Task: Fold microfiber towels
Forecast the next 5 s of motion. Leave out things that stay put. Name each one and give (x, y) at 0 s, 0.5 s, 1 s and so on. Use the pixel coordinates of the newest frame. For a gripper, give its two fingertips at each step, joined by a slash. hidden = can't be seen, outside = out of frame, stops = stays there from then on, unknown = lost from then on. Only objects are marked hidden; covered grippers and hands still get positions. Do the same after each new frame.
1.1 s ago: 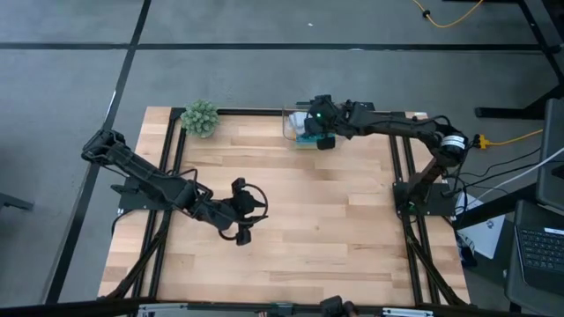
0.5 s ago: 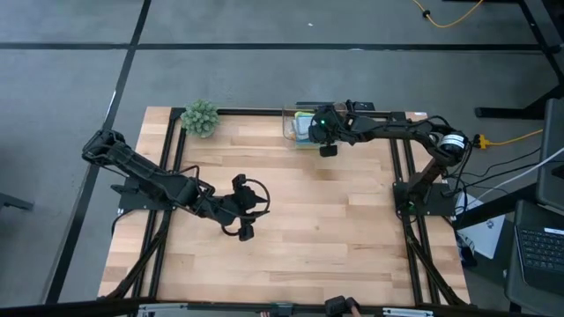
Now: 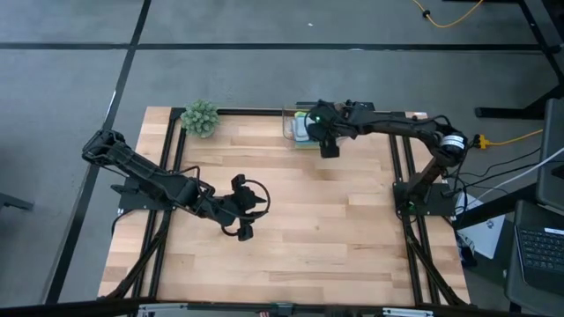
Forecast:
robot's left gripper: (266, 202)/(268, 211) (266, 203)/(268, 212) (263, 194)/(264, 203) (243, 172)/(245, 181) (232, 168)/(233, 176) (232, 171)/(233, 179) stops
robot's right gripper: (319, 139)/(318, 127) (321, 157)/(324, 146) (330, 180)/(332, 168) (335, 182)/(336, 171) (346, 179)/(348, 169) (351, 178)/(353, 168) (351, 180)/(353, 169) (349, 185)/(350, 173) stops

